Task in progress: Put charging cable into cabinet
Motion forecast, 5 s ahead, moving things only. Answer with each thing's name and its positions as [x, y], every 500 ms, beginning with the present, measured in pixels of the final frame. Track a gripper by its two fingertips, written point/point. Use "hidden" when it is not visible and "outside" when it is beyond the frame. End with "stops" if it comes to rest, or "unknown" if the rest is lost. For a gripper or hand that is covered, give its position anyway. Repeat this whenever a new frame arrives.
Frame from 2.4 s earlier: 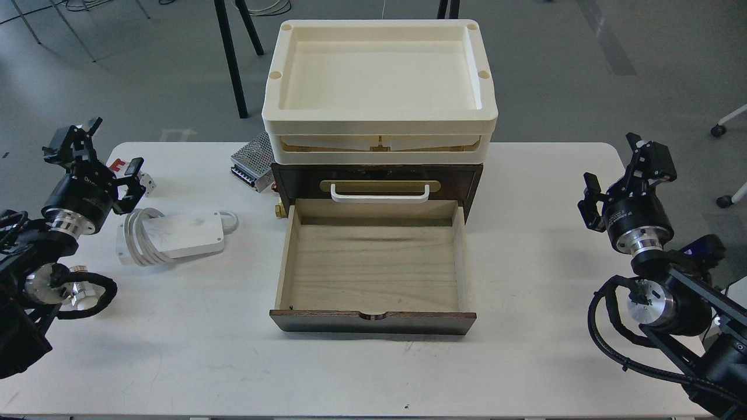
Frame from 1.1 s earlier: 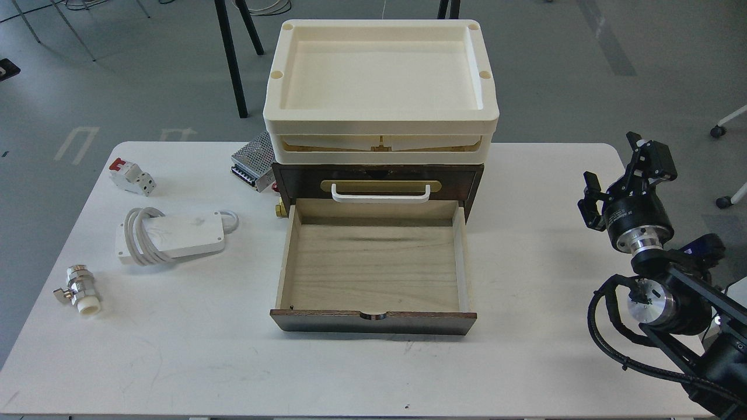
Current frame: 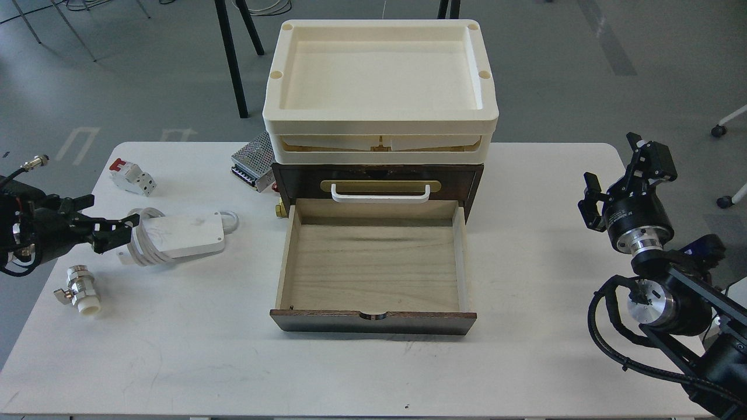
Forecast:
white power strip with coiled cable: [174, 237] [174, 237] [175, 236] [168, 231] [101, 172] hidden hidden [392, 72] [395, 156] [392, 239] [386, 247]
robot's left gripper: [129, 220]/[86, 202] [153, 240]/[114, 226] [149, 237]/[137, 234] [139, 228]/[139, 228] [66, 175]/[66, 175] outside outside outside [342, 165]/[342, 165] [342, 238]/[341, 237] [337, 240]/[336, 240]

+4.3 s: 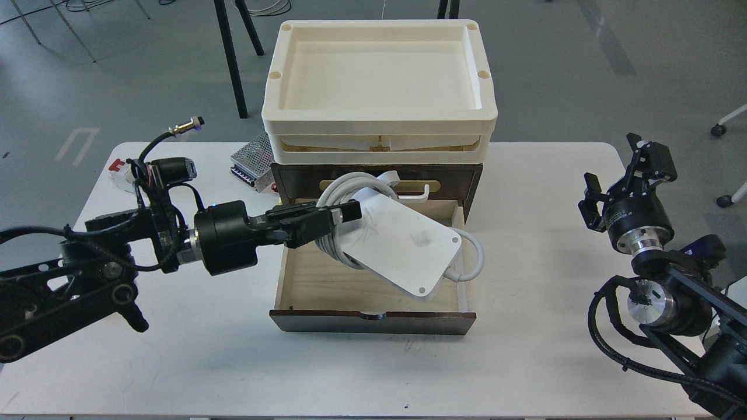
white power strip with coiled cable: [394, 237] [388, 244] [387, 259] [384, 257] [378, 256] [367, 254] [365, 261] [362, 266] [358, 264] [353, 262] [351, 262]
robot's left gripper: [345, 223]/[345, 222] [334, 241]/[333, 241] [347, 254]/[346, 254] [350, 255]/[348, 255] [359, 256]/[342, 257] [367, 266]/[349, 260] [371, 283]/[353, 266] [355, 276]/[335, 258] [348, 277]/[328, 256] [343, 276]/[323, 251] [335, 279]/[317, 251]

